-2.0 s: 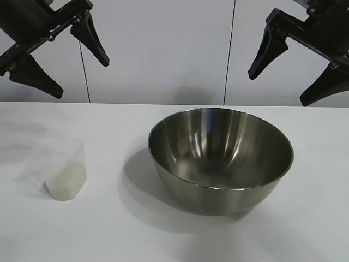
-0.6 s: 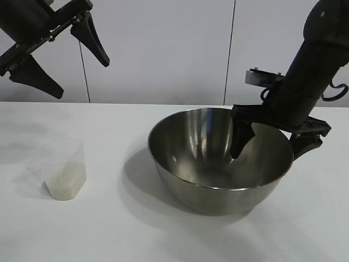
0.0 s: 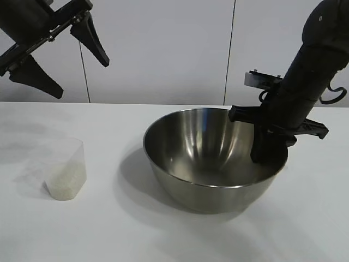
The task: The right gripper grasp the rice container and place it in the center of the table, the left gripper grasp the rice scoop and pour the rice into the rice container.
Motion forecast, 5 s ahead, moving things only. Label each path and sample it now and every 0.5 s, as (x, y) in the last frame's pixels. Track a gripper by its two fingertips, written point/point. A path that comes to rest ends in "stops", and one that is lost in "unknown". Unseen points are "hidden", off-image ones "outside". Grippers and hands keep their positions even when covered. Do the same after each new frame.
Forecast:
stainless steel bowl: (215, 160) (211, 152) (204, 141) (172, 150) (169, 168) stops
robot's right gripper: (256, 163)/(257, 163) (256, 148)/(256, 148) (232, 149)/(232, 149) (215, 167)/(215, 167) (217, 169)/(219, 170) (200, 129)/(230, 133) (253, 50)/(284, 54) (346, 20)/outside outside outside outside

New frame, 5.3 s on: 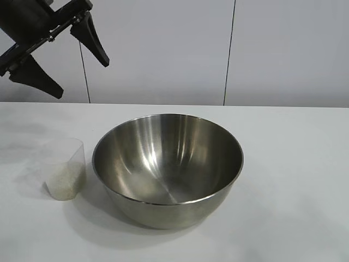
clear plastic rice scoop: (62, 168) (62, 168) (62, 168) (62, 168) (62, 168) (62, 168) (62, 168) (62, 168) (62, 168) (65, 164) (49, 158)
white rice: (65, 181) (65, 181) (65, 181) (65, 181) (65, 181) (65, 181) (65, 181) (65, 181) (65, 181) (67, 177) (54, 171)
robot's left gripper: (69, 96)/(99, 76) (69, 94)/(99, 74) (75, 87)/(103, 66) (48, 27)/(77, 18) outside/(17, 47) outside/(1, 163) outside/(15, 217) outside/(22, 203) (12, 172)/(38, 182) (24, 156)/(43, 163) (33, 159)/(34, 159)

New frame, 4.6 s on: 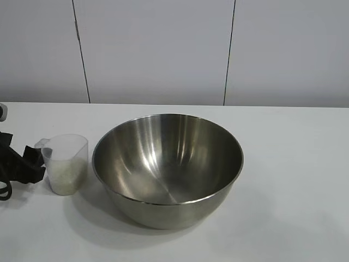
clear plastic rice scoop: (65, 163) (48, 158) (52, 154) (55, 119) (93, 80) (147, 89) (148, 96) (151, 106) (152, 111) (149, 110) (146, 108)
white rice: (68, 176) (52, 171) (54, 167) (57, 131) (91, 90) (140, 99) (148, 103) (151, 118) (160, 150) (162, 168) (163, 183)
robot's left gripper: (27, 157)/(40, 162) (34, 159)/(34, 159) (43, 153)/(43, 153) (56, 80)/(56, 80) (124, 58)/(125, 58) (161, 65)/(161, 66) (166, 70)/(166, 70) (186, 102)/(186, 102) (183, 96)/(183, 96) stops

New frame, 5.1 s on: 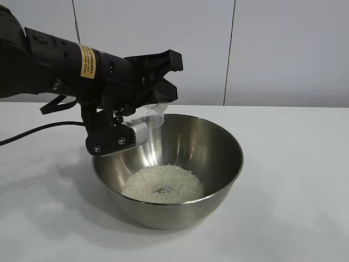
clear plastic rice scoop: (145, 108) (188, 90) (124, 52) (53, 52) (56, 105) (58, 156) (59, 166) (68, 167) stops
robot's left gripper: (189, 89)/(189, 90) (199, 23)/(199, 23) (69, 9)/(69, 9) (24, 75)/(24, 75) (41, 145)/(42, 145) (49, 160)/(49, 160) (44, 166)/(55, 168) (29, 186)/(50, 194) outside/(16, 150) outside outside

